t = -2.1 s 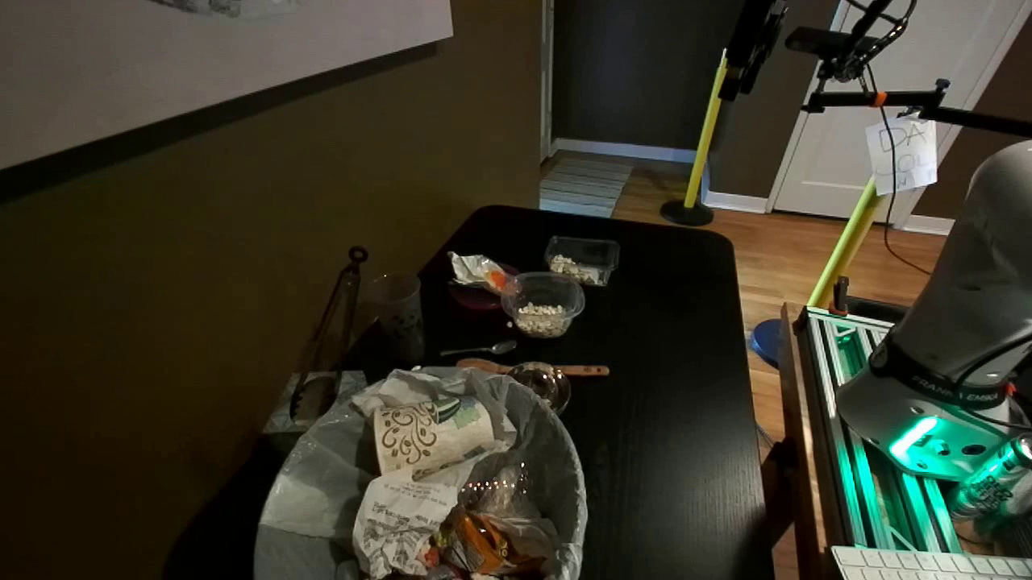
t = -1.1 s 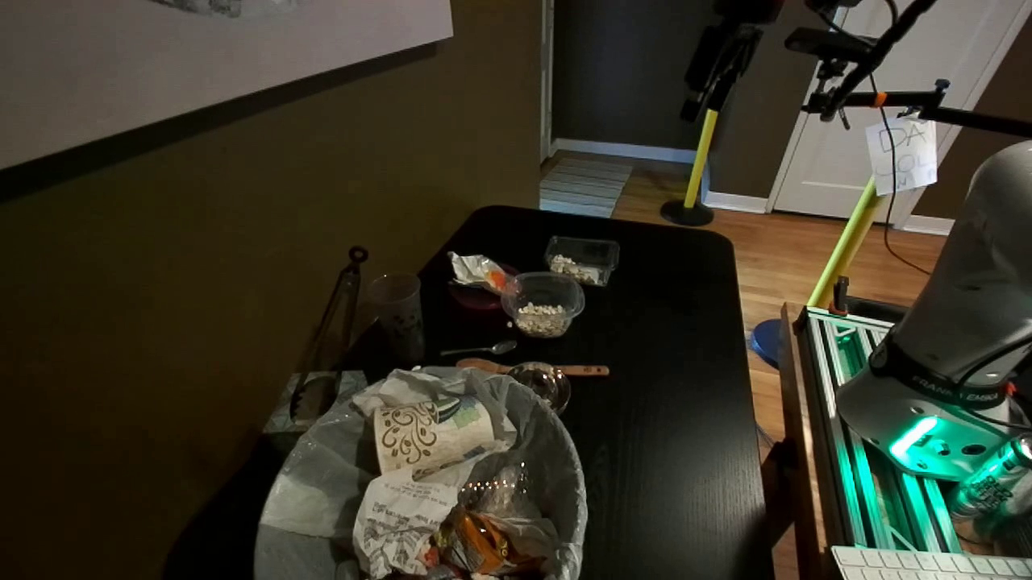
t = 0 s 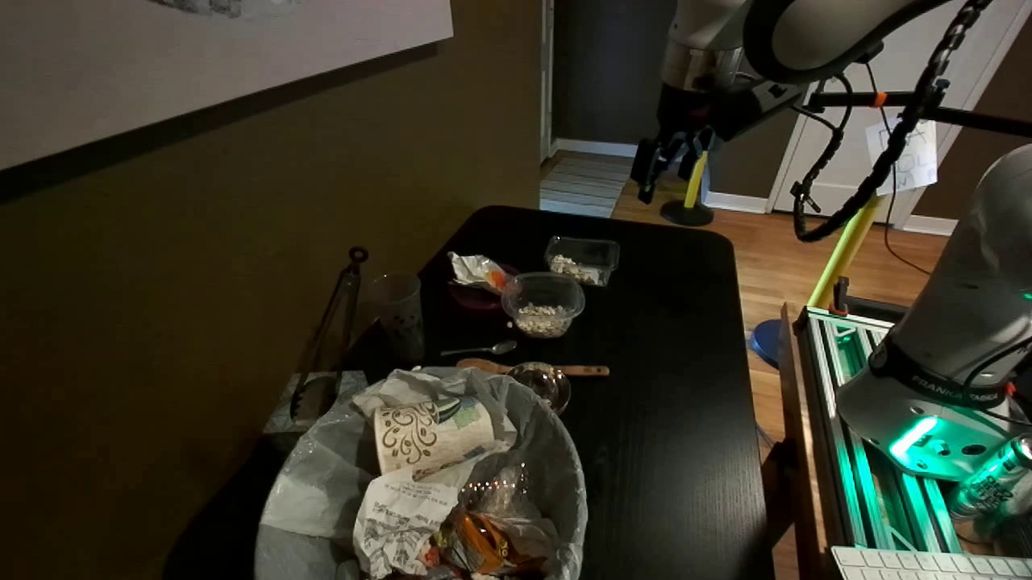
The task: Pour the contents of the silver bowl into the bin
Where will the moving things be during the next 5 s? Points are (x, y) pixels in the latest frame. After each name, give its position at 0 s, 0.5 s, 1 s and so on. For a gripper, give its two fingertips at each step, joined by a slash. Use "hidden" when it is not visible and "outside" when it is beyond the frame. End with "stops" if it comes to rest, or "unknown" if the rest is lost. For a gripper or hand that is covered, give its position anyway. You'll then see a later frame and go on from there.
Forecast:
gripper: (682, 177)/(646, 200) (676, 251)/(635, 268) (674, 312)/(635, 336) (673, 311)/(634, 335) (673, 311)/(634, 335) (651, 326)/(606, 339) (600, 358)/(553, 359) (614, 380)/(571, 391) (592, 378)/(548, 384) (577, 388)/(550, 392) (558, 391)/(554, 391)

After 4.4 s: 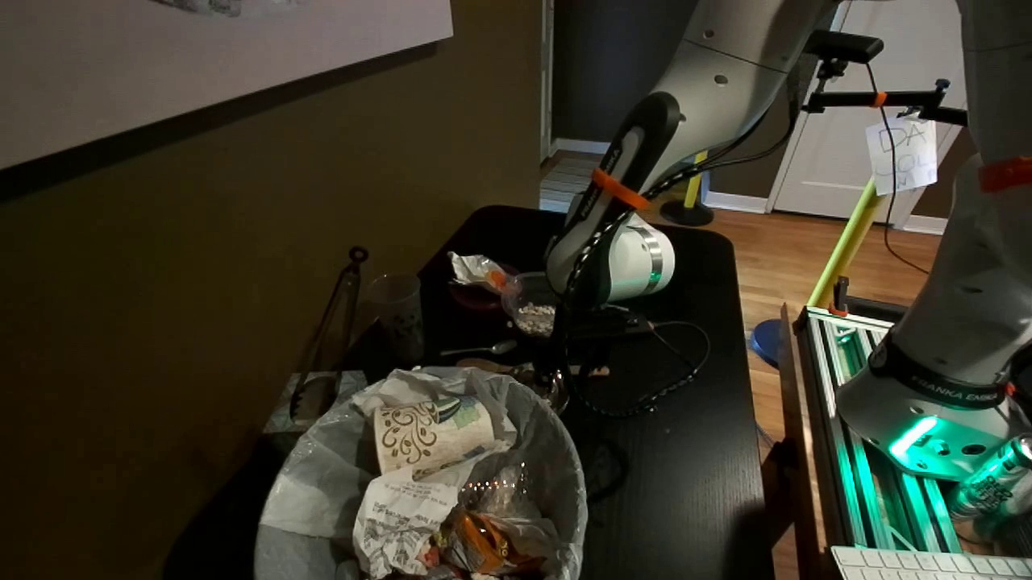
silver bowl: (537, 388) (529, 387) (518, 370) (503, 331) (498, 313) (460, 269) (432, 303) (373, 304) (284, 245) (266, 206) (191, 84)
gripper: (581, 386)/(549, 390) (563, 393)/(556, 394) (549, 373)/(546, 373) (533, 332)/(531, 332) (525, 313)/(523, 314) (491, 276)/(489, 276) (440, 276)/(438, 277) (417, 293)/(416, 296) (319, 215)/(317, 218) (285, 145)/(282, 148) outside

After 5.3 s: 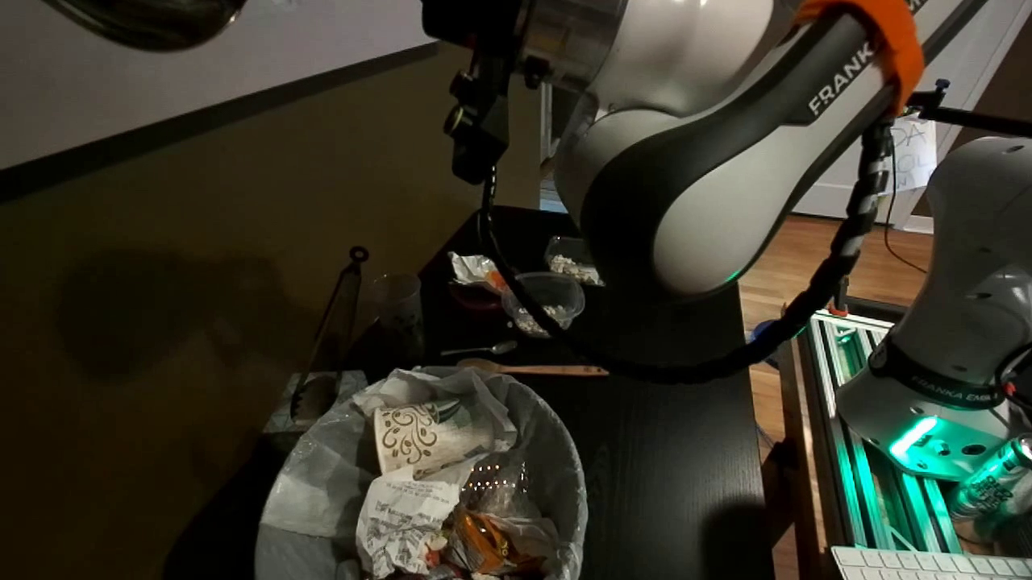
silver bowl: (142, 3) hidden hidden (276, 110) (342, 161) (387, 187) (433, 226) (476, 269) (516, 314) (538, 356) (547, 397)
gripper: outside outside outside (317, 96)/(315, 99) (364, 161)/(362, 162) (408, 190)/(408, 190) (442, 224)/(440, 225) (520, 276)/(519, 277) (548, 321)/(546, 322) (571, 364)/(570, 366) (571, 403)/(569, 404)

